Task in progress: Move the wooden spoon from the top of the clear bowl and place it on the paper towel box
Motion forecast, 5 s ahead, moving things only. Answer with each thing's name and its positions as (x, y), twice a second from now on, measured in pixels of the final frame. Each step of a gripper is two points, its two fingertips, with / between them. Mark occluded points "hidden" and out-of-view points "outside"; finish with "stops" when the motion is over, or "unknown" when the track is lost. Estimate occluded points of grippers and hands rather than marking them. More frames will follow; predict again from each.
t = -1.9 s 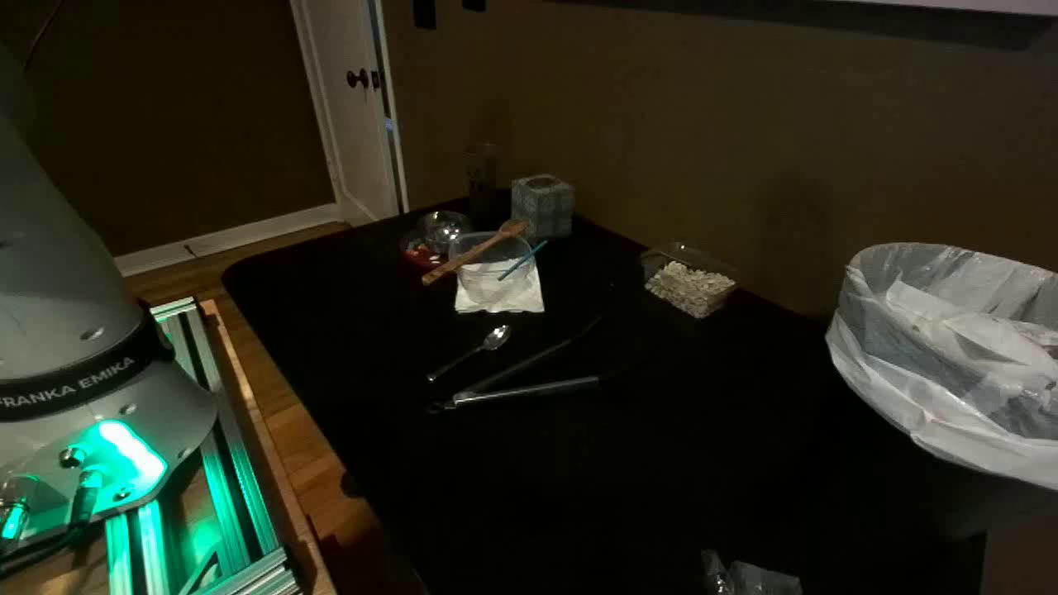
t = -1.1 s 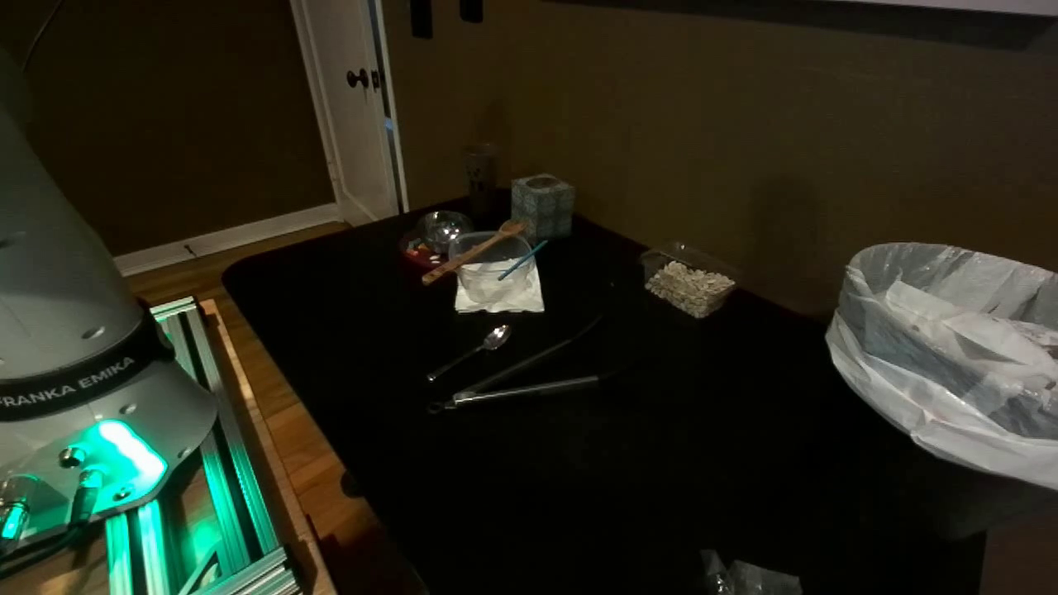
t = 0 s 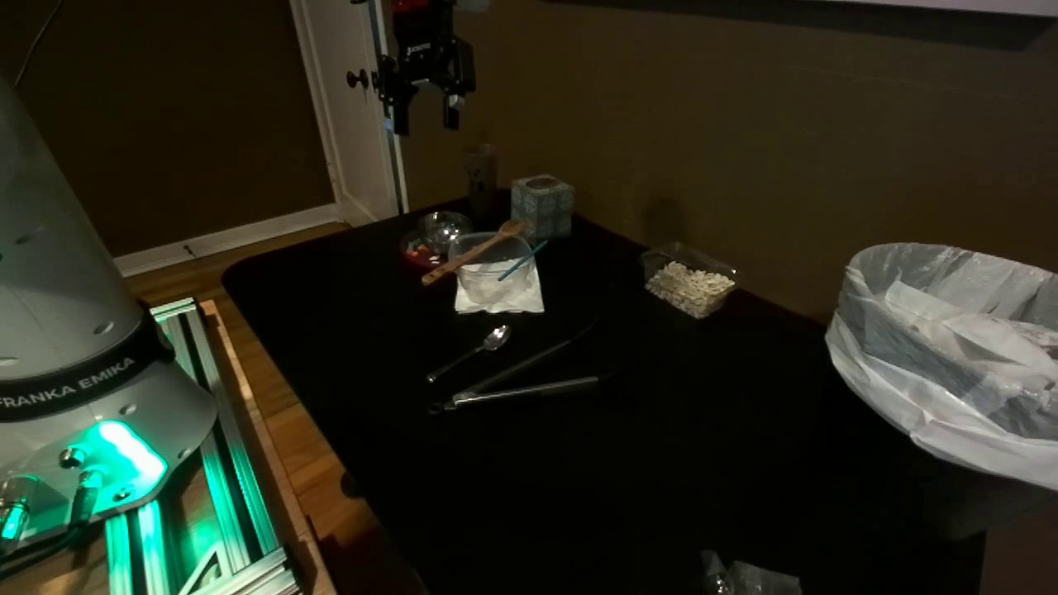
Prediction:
wooden spoon: (474, 251) (474, 251) (474, 251) (474, 251) (474, 251) (474, 251) (475, 251) (479, 253) (471, 225) (479, 228) (471, 221)
gripper: (454, 127)/(407, 133) (493, 148)/(443, 148) (487, 170)/(438, 166) (509, 198)/(465, 189) (508, 232)/(466, 220) (507, 242)/(468, 230) (511, 252)/(485, 244) (502, 254)/(496, 252) (490, 216)/(488, 216) stops

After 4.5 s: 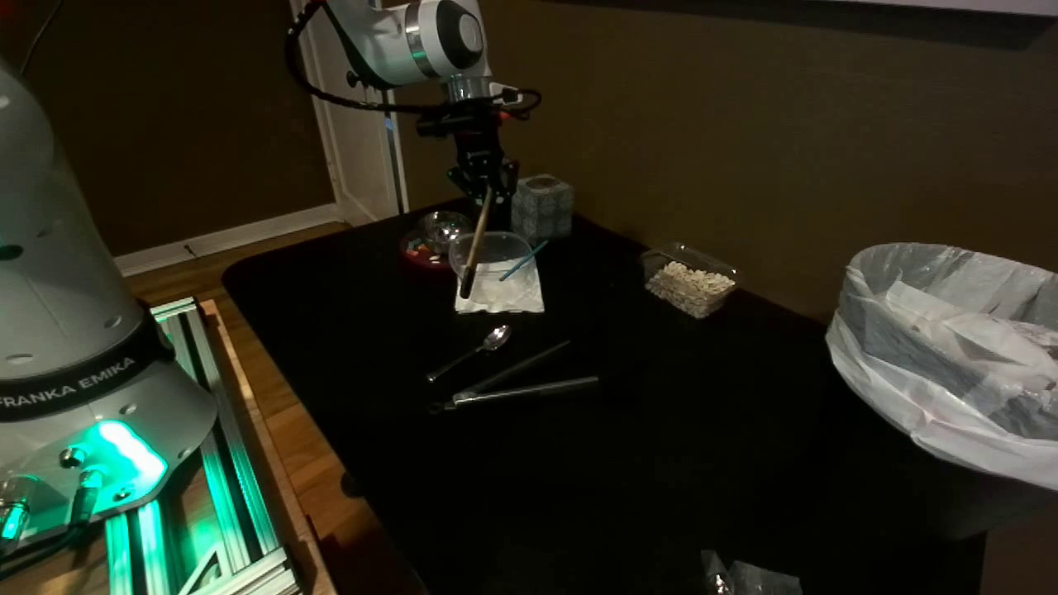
wooden spoon: (479, 228) (470, 220) (461, 212) (453, 203) (463, 174) (480, 152) (501, 142) (521, 120) (532, 134) (539, 149) (545, 157)
gripper: (495, 215)/(493, 215) (492, 219)/(490, 219) (462, 207)/(459, 208) (460, 206)/(458, 207) (461, 179)/(459, 180) (469, 150)/(468, 151) (486, 144)/(486, 145) (505, 123)/(505, 124) (518, 137)/(518, 138) (527, 156)/(527, 157) (533, 160)/(533, 161)

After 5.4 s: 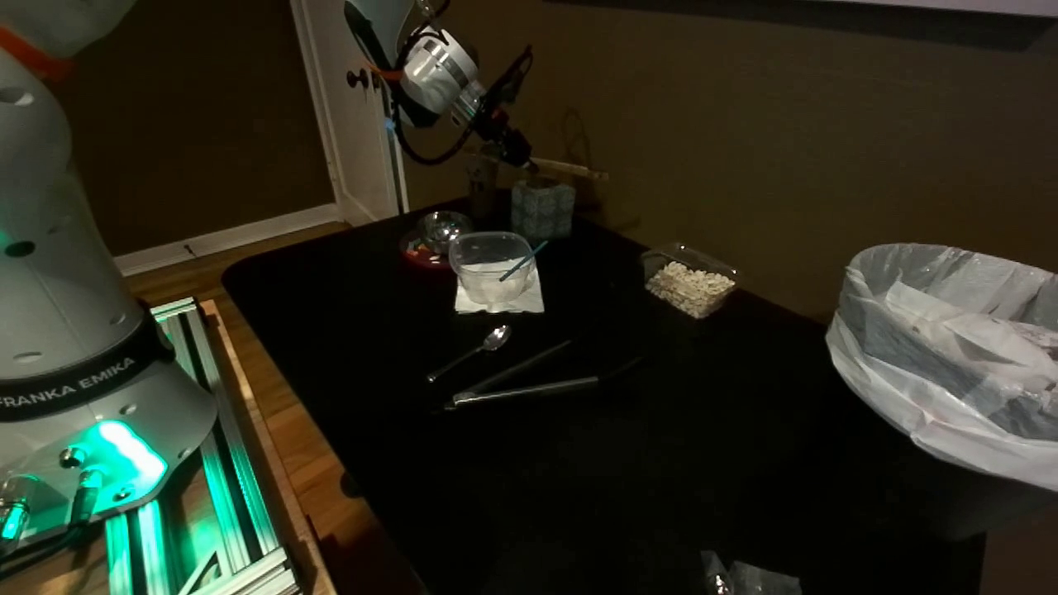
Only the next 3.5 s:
gripper: (538, 168)/(538, 169) (534, 176)/(534, 177) (538, 177)/(538, 178) (542, 174)/(542, 175) (541, 174)/(540, 178) (540, 163)/(537, 177) (523, 147)/(520, 164) (496, 129)/(503, 150)

